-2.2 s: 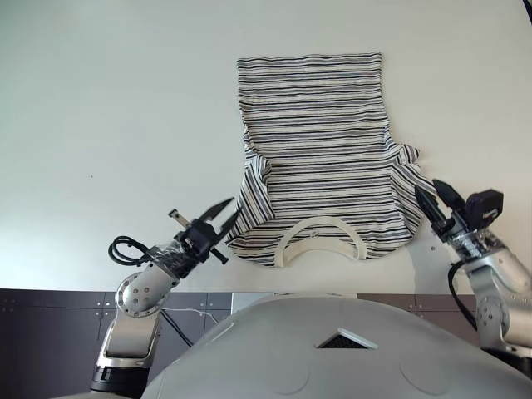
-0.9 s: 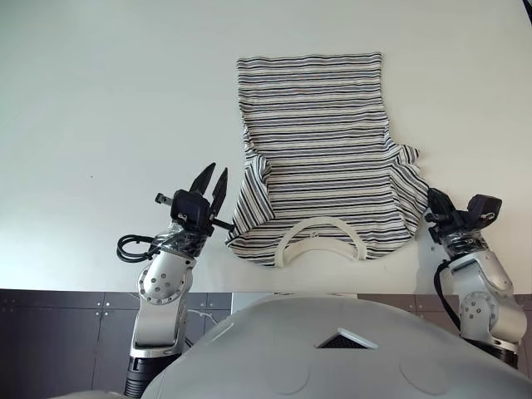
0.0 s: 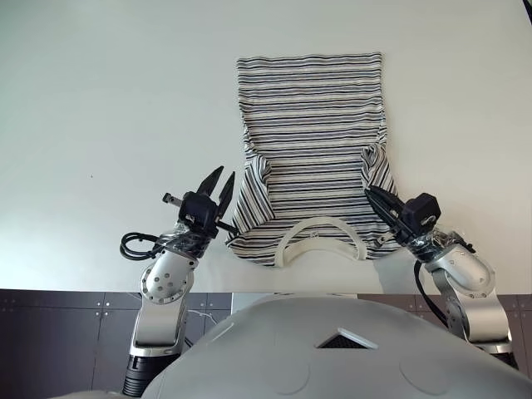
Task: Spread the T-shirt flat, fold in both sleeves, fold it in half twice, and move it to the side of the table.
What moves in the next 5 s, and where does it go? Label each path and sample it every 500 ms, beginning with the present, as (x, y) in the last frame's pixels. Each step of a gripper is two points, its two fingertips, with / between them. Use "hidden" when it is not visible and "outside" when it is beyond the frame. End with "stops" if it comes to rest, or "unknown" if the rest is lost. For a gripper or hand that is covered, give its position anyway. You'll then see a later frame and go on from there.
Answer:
striped T-shirt: (316, 160) (316, 160) (316, 160) (316, 160) (316, 160) (316, 160) (316, 160) (316, 159) (317, 159) (323, 169) (326, 153)
left gripper: (224, 165)/(234, 171) (225, 180)/(234, 189) (211, 225)/(215, 239) (231, 230)/(231, 245) (239, 227)/(238, 233) (243, 225)/(241, 228) (245, 225)/(244, 229) (246, 226)/(244, 229) (245, 225)/(243, 228) (244, 212)/(240, 218) (238, 142)/(236, 150)
right gripper: (364, 190)/(369, 185) (387, 197)/(395, 190) (383, 191)/(391, 185) (396, 172)/(402, 165) (408, 169)/(415, 160) (419, 215)/(422, 198) (409, 244)/(408, 221) (401, 237)/(397, 218) (401, 229)/(395, 219) (413, 215)/(406, 206) (410, 153)/(409, 141)

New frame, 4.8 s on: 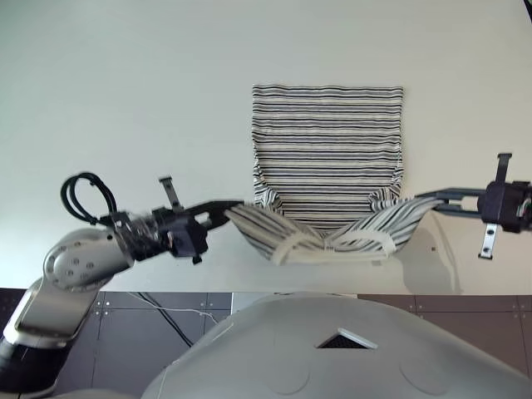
striped T-shirt: (328, 177) (323, 128) (323, 122) (321, 118) (322, 116) (332, 140) (291, 147) (282, 148) stops
left gripper: (244, 202)/(239, 210) (235, 83)/(236, 91) (244, 87)/(245, 93) (232, 78)/(236, 81) (252, 41)/(263, 57) (280, 144)/(280, 159) (252, 120)/(250, 136) (238, 158)/(238, 175) (229, 210)/(229, 230) (243, 198)/(241, 219) (247, 206)/(245, 217)
right gripper: (422, 206)/(415, 196) (397, 96)/(403, 83) (389, 75)/(397, 64) (388, 72)/(394, 67) (373, 55)/(389, 34) (381, 148)/(377, 128) (332, 161)/(329, 139) (352, 175)/(352, 153) (388, 190)/(393, 167) (380, 180)/(384, 158) (369, 189)/(372, 166)

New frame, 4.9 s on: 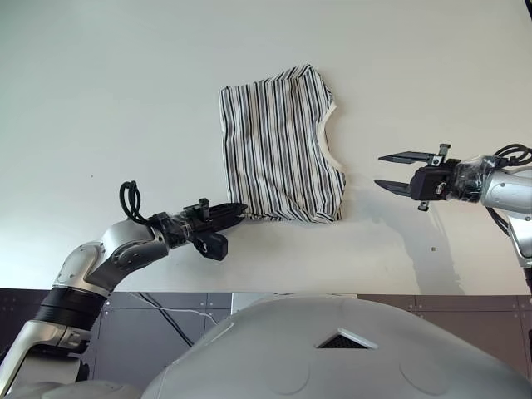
striped T-shirt: (281, 149) (281, 149) (279, 150) (292, 168) (306, 186) (309, 181) (306, 163) (306, 153) (339, 134) (379, 113) (495, 114)
left gripper: (248, 205)/(245, 216) (246, 211)/(244, 219) (249, 215)/(246, 224) (257, 225)/(254, 234) (264, 235)/(261, 245) (266, 202)/(265, 213) (263, 140)/(266, 153) (237, 100)/(252, 121) (230, 89)/(248, 113) (230, 85)/(247, 110) (223, 71)/(242, 96)
right gripper: (374, 180)/(377, 158) (351, 225)/(348, 199) (334, 216)/(327, 190) (355, 226)/(349, 205) (375, 236)/(370, 219) (369, 205)/(368, 191) (346, 149)/(352, 134) (344, 117)/(354, 100) (359, 112)/(371, 97) (378, 112)/(390, 99) (486, 133)/(493, 119)

